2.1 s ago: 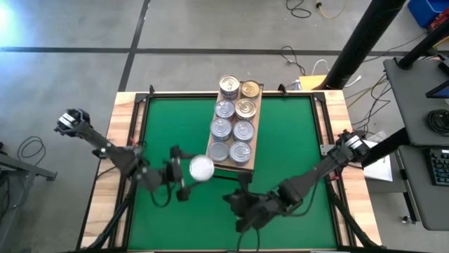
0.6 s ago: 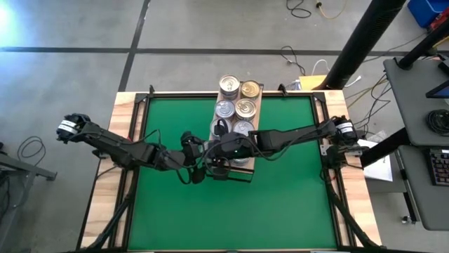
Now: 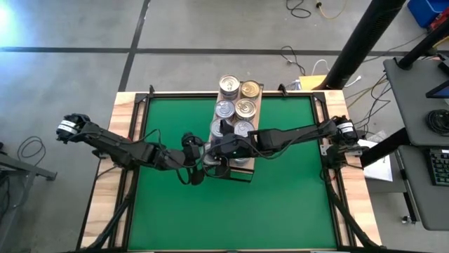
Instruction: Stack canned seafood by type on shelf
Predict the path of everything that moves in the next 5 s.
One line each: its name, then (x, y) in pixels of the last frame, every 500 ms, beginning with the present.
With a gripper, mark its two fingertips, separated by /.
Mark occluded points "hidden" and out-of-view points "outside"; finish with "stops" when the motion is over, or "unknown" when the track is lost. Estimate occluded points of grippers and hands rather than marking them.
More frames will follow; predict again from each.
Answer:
robot's right gripper: (209, 151)/(209, 151) (206, 152)/(206, 152) (208, 157)/(208, 157) (201, 158)/(201, 158) (207, 160)/(207, 160) (207, 160)/(207, 159) (211, 159)/(211, 159) (209, 151)/(209, 151) (213, 147)/(213, 147) stops

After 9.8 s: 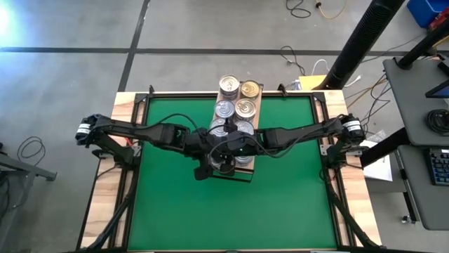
silver can with plain lid: (218, 155) (218, 155) (217, 154) (215, 155) (210, 160) (209, 159) (209, 157) (209, 159) (209, 161) (210, 162) (213, 161)
robot's left gripper: (214, 149)/(216, 169) (213, 147)/(215, 167) (211, 145)/(213, 165) (210, 146)/(212, 166) (210, 150)/(211, 171) (209, 151)/(209, 172) (210, 147)/(211, 168) (210, 151)/(211, 172) (208, 150)/(207, 172) (190, 140)/(192, 162) (190, 136)/(193, 157)
robot's right gripper: (212, 150)/(212, 150) (213, 150)/(213, 150) (214, 149)/(214, 149) (214, 150)/(214, 150) (213, 149)/(213, 149) (219, 165)/(219, 165) (223, 173)/(223, 165) (216, 166)/(216, 159) (212, 164)/(212, 161) (217, 161)/(216, 157) (217, 170)/(216, 164)

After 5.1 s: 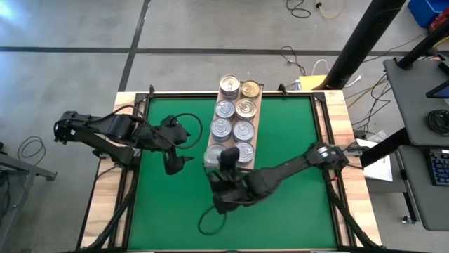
robot's left gripper: (190, 136)/(194, 157) (192, 138)/(192, 161) (199, 152)/(194, 176) (199, 154)/(194, 178) (196, 162)/(190, 186) (188, 172)/(184, 198) (191, 176)/(188, 200) (193, 167)/(191, 190) (188, 153)/(189, 175) (189, 147)/(192, 166) (189, 137)/(192, 154)
robot's right gripper: (219, 166)/(219, 160) (221, 160)/(221, 155) (220, 162)/(221, 150) (221, 171)/(223, 155) (220, 165)/(223, 150) (220, 160)/(225, 144) (227, 169)/(232, 153) (237, 163)/(245, 147) (265, 146)/(277, 132) (280, 142)/(287, 134) (272, 154)/(272, 154)

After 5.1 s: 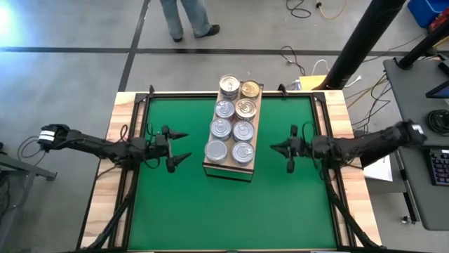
robot's left gripper: (189, 135)/(192, 153) (186, 137)/(188, 156) (184, 139)/(183, 159) (183, 138)/(183, 157) (182, 134)/(182, 154) (179, 120)/(181, 141) (189, 120)/(193, 140) (192, 125)/(196, 142) (189, 132)/(192, 151) (175, 126)/(181, 144) (177, 132)/(179, 151)
robot's right gripper: (270, 148)/(270, 148) (287, 136)/(287, 136) (281, 143)/(281, 143) stops

